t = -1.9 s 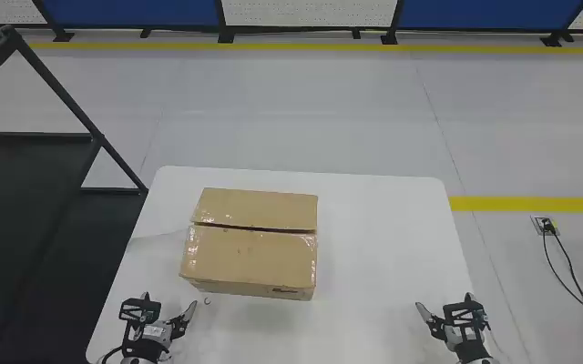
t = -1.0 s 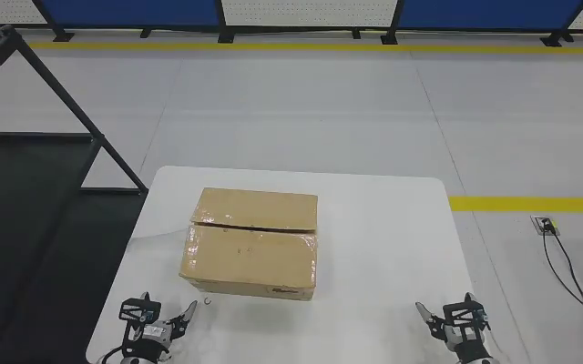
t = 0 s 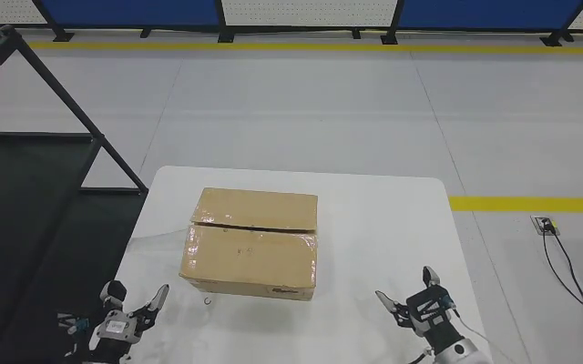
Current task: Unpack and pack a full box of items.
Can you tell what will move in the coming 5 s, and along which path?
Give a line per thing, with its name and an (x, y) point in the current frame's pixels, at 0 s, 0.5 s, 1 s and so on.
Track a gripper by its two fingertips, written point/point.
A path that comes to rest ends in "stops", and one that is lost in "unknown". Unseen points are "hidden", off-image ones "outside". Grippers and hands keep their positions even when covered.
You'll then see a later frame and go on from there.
robot's left gripper: (112, 283)/(170, 288) (112, 283)/(169, 285) (98, 265)/(152, 263) (98, 266)/(151, 263) (104, 265)/(157, 261) (113, 260)/(167, 257) (118, 258)/(171, 258) (108, 256)/(160, 251) (95, 262)/(145, 254) stops
robot's right gripper: (373, 296)/(428, 268) (370, 294)/(425, 265) (347, 277)/(381, 251) (335, 275)/(349, 249) (336, 268)/(348, 245) (335, 257)/(342, 239) (335, 258)/(342, 240) (328, 253)/(333, 236) (316, 250)/(319, 235) (337, 273)/(317, 246) (325, 317)/(305, 274)

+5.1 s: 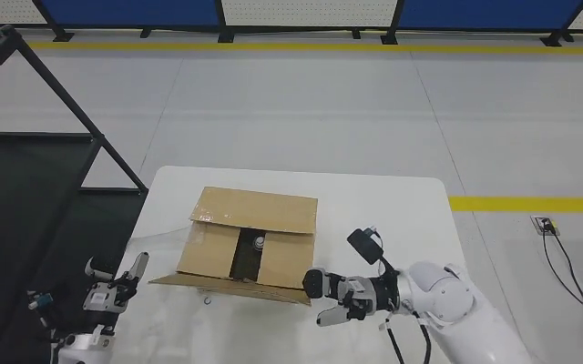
brown cardboard box: (248, 248) (245, 264) (246, 264) (250, 258) (252, 258) (254, 257) (258, 257) (262, 256) stops
robot's left gripper: (100, 258)/(147, 255) (127, 269)/(172, 291) (142, 275)/(188, 297) (147, 269)/(196, 287) (164, 264)/(211, 287) (183, 265)/(228, 294) (192, 268)/(237, 300) (190, 268)/(236, 299) (177, 266)/(224, 294) stops
robot's right gripper: (321, 324)/(304, 280) (315, 339)/(305, 295) (324, 325)/(308, 284) (330, 318)/(309, 276) (335, 317)/(313, 274) (340, 309)/(316, 268) (340, 273)/(324, 250) (337, 244)/(327, 238) (328, 226)/(325, 239) (322, 202)/(321, 230) (314, 182)/(315, 213)

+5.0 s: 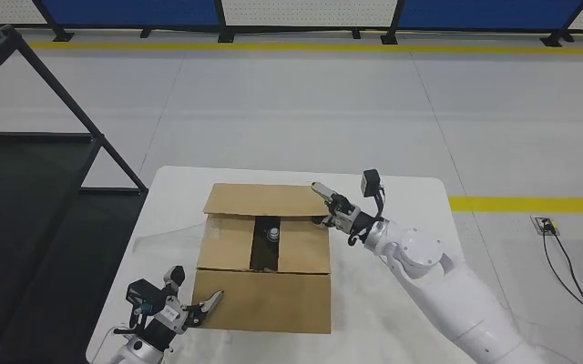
brown cardboard box: (264, 256) (265, 248) (265, 243) (265, 242) (265, 242) (265, 243) (265, 248) (261, 256) (259, 252) (259, 249) (263, 248)
robot's left gripper: (177, 266)/(224, 294) (177, 266)/(224, 294) (177, 266)/(224, 294) (177, 266)/(224, 294) (177, 266)/(224, 294) (177, 266)/(224, 294) (177, 266)/(224, 294) (177, 266)/(224, 294) (166, 262)/(214, 286) (127, 258)/(175, 258) (157, 256)/(205, 263)
robot's right gripper: (314, 182)/(315, 213) (315, 147)/(311, 181) (310, 140)/(307, 174) (313, 135)/(307, 169) (304, 120)/(303, 157) (293, 124)/(303, 160) (286, 134)/(302, 170) (282, 143)/(300, 177) (281, 139)/(297, 172) (287, 127)/(293, 161) (271, 144)/(274, 177)

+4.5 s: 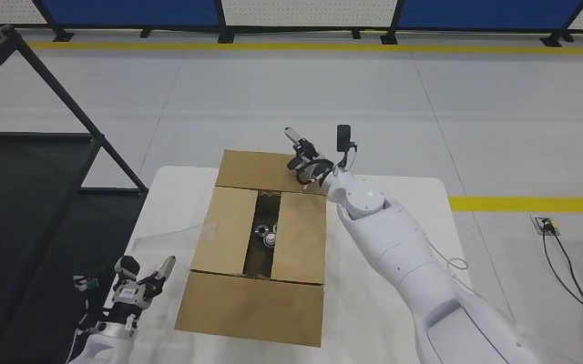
robot's left gripper: (127, 258)/(175, 258) (157, 256)/(205, 263) (149, 258)/(198, 264) (109, 264)/(157, 262) (101, 267)/(148, 264) (100, 269)/(147, 266) (102, 268)/(150, 266) (90, 274)/(136, 269) (91, 272)/(139, 265) (116, 251)/(173, 253) (121, 234)/(178, 238)
robot's right gripper: (287, 127)/(293, 161) (271, 144)/(274, 177) (265, 162)/(275, 193) (244, 197)/(268, 217) (238, 203)/(262, 224) (233, 207)/(258, 228) (227, 193)/(247, 217) (206, 176)/(219, 207) (202, 175)/(214, 208) (191, 176)/(205, 210) (192, 177)/(206, 211)

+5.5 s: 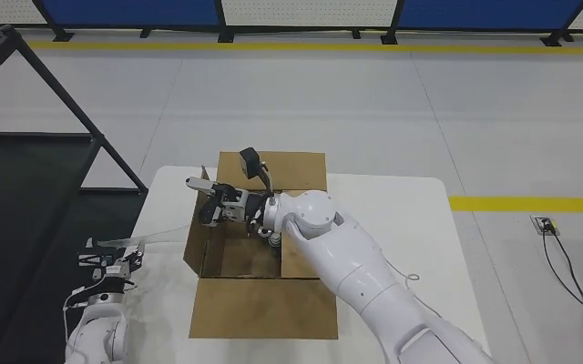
robot's left gripper: (86, 241)/(148, 239) (83, 251)/(143, 252) (63, 265)/(126, 262) (84, 268)/(143, 270) (108, 246)/(163, 256) (83, 236)/(142, 234) (56, 263)/(116, 247) (34, 281)/(93, 250) (43, 266)/(97, 234) (53, 258)/(99, 249) (89, 263)/(137, 273)
robot's right gripper: (189, 178)/(204, 213) (189, 178)/(204, 212) (190, 177)/(205, 212) (190, 176)/(205, 211) (190, 176)/(205, 211) (192, 176)/(206, 212) (188, 177)/(204, 213) (188, 178)/(204, 213) (187, 178)/(203, 214) (165, 182)/(187, 218) (153, 189)/(181, 223)

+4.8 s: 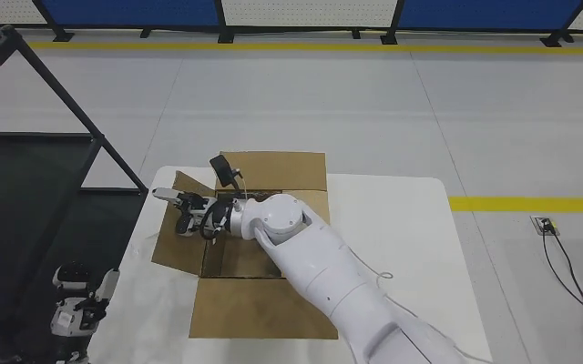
robot's left gripper: (71, 264)/(116, 272) (76, 265)/(125, 260) (111, 243)/(161, 242) (104, 227)/(155, 222) (86, 232)/(138, 220) (87, 244)/(137, 229) (88, 245)/(136, 230) (104, 255)/(143, 263) (112, 258)/(156, 260) (109, 261)/(153, 258) (100, 260)/(145, 258)
robot's right gripper: (155, 188)/(182, 222) (157, 187)/(183, 221) (157, 188)/(183, 222) (159, 186)/(184, 220) (158, 186)/(184, 221) (158, 191)/(186, 226) (158, 194)/(186, 229) (155, 204)/(187, 237) (153, 207)/(185, 239) (153, 199)/(182, 229) (156, 196)/(184, 226)

